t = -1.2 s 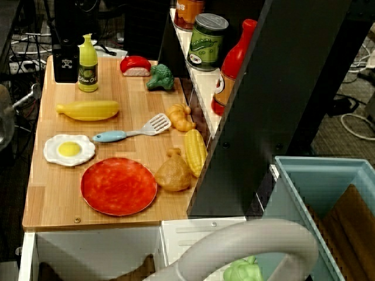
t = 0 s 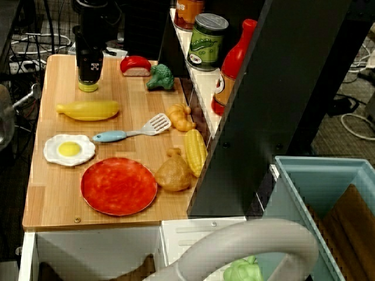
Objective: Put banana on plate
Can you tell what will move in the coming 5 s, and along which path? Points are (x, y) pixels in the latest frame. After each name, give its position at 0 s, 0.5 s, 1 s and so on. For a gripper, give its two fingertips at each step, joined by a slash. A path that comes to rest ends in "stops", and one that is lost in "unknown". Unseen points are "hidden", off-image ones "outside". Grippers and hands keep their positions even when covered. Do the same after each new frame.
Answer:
yellow toy banana: (88, 110) (88, 110) (88, 110) (88, 110) (88, 110) (88, 110) (84, 107) (85, 102) (90, 88) (89, 84) (63, 126)
black robot gripper: (90, 80)/(84, 67) (89, 83)/(82, 69) (84, 90)/(78, 76) (86, 101)/(79, 87) (88, 109)/(82, 93) (86, 114)/(80, 98) (80, 125)/(75, 105) (80, 120)/(75, 102) (81, 105)/(78, 89) (76, 100)/(74, 85) (44, 146)/(44, 128)

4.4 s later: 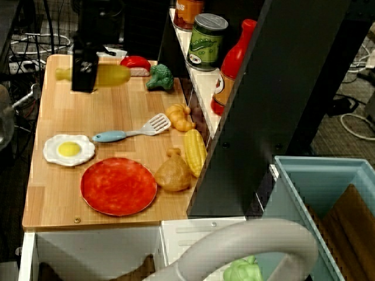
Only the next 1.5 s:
yellow toy banana: (94, 76) (68, 118) (64, 145) (94, 150)
black robot gripper: (83, 91)/(80, 76) (51, 136)/(50, 119) (45, 166)/(45, 147) (79, 170)/(78, 151)

